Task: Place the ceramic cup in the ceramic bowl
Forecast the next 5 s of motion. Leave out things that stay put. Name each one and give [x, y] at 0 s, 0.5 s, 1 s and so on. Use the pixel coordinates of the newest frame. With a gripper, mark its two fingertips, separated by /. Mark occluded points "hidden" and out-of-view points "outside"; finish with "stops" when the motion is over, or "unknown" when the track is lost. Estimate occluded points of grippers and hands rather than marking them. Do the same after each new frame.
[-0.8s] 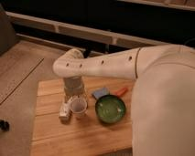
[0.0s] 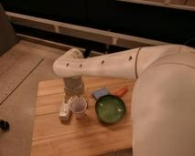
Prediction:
robot's right gripper: [68, 103]/[87, 101] [68, 103]/[87, 101] [68, 103]/[87, 101] [68, 102]/[87, 99] [65, 92]/[82, 86] [72, 96]/[89, 91] [80, 100]/[98, 95] [80, 100]/[98, 96] [79, 108]/[97, 104] [81, 108]/[98, 104] [81, 109]/[94, 107]

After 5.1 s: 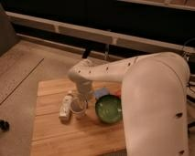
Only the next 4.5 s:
translucent white cup: [79, 108] [78, 106] [85, 96] [101, 96] [103, 100] [105, 100] [104, 101] [105, 104] [104, 105] [101, 105]
robot's right gripper: [83, 109]/[93, 107] [85, 105]/[86, 105] [88, 93]/[89, 93] [108, 95]/[109, 95] [110, 98]/[111, 99] [112, 98]/[113, 99] [107, 99]/[113, 100] [102, 101]/[120, 103] [99, 99]/[119, 102] [99, 99]/[120, 102]

